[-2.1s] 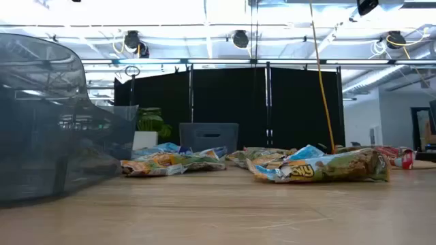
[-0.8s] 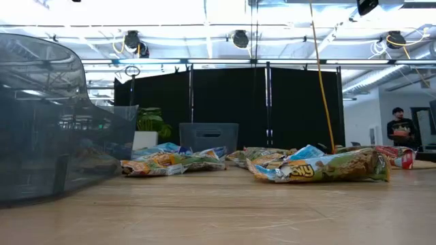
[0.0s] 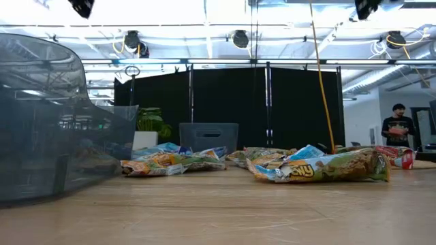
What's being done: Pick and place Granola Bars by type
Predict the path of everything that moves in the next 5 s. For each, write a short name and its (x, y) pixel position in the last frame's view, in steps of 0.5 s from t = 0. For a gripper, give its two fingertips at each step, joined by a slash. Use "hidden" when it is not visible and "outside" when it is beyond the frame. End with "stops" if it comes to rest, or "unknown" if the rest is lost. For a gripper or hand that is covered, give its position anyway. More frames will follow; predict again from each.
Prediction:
red granola bar: (377, 157) (377, 157) (377, 157) (377, 157) (377, 157) (377, 157) (377, 157) (376, 156) (364, 146) (336, 116) hidden
robot's left gripper: outside (130, 30)/(126, 25) (126, 51)/(122, 47) (122, 77)/(118, 74) (122, 78)/(118, 75) (123, 82)/(120, 80) (123, 82)/(120, 80) (123, 83)/(120, 80) (123, 85)/(120, 83) stops
robot's right gripper: outside (340, 18)/(340, 18) (339, 37)/(339, 37) (337, 51)/(337, 51) (330, 71)/(330, 71) (358, 105)/(358, 105) (367, 118)/(367, 120) (363, 145)/(365, 146) (360, 150)/(361, 150) (330, 86)/(330, 86) outside

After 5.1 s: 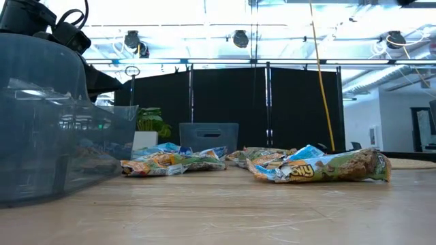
robot's right gripper: outside outside outside outside outside outside outside (332, 24)/(331, 29) (311, 50)/(310, 54) (300, 74)/(299, 78) (285, 92)/(283, 94)

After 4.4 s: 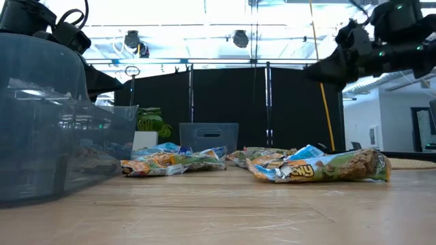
red and blue granola bar: (270, 154) (270, 154) (270, 154) (270, 154) (270, 154) (268, 148) (266, 142) (265, 104) (274, 86) (285, 81) (300, 70)
robot's right gripper: (302, 69)/(301, 73) (285, 85)/(284, 88) (283, 128)/(280, 128) (289, 152)/(285, 151) (287, 151)/(284, 150) (284, 150)/(284, 150) (278, 136)/(278, 136) (277, 98)/(277, 98) (286, 85)/(286, 85) (296, 80)/(296, 80) (309, 70)/(309, 70)

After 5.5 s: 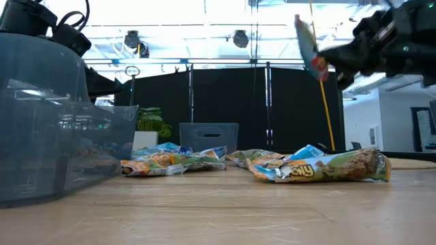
red and blue granola bar: (310, 48) (346, 10) (375, 4) (398, 10) (429, 16) (425, 33) (427, 60) (424, 42) hidden hidden hidden
robot's right gripper: (319, 52)/(319, 52) (356, 3)/(356, 3) outside outside outside outside outside outside outside outside outside

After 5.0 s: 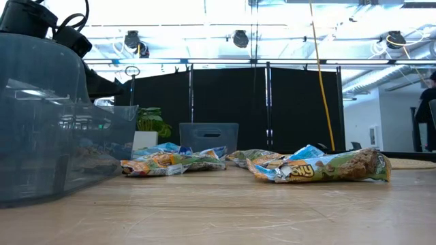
robot's right gripper: outside outside outside outside (329, 38)/(325, 44) (309, 95)/(303, 95) (324, 144)/(308, 139) (323, 147)/(309, 143) (321, 151)/(310, 146) (320, 151)/(315, 150) (318, 150)/(318, 150)

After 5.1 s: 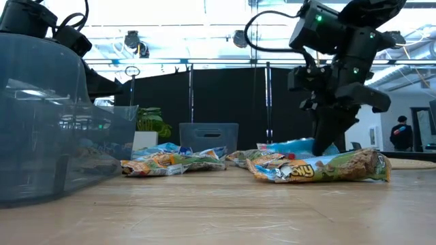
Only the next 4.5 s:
red and blue granola bar: (299, 150) (296, 78) (313, 68) (329, 59) (340, 55) (367, 33) hidden hidden hidden hidden
robot's right gripper: (317, 147)/(317, 147) (307, 75)/(307, 75) (327, 61)/(327, 61) (340, 60)/(340, 60) (350, 57)/(350, 57) (374, 33)/(374, 33) outside outside outside outside

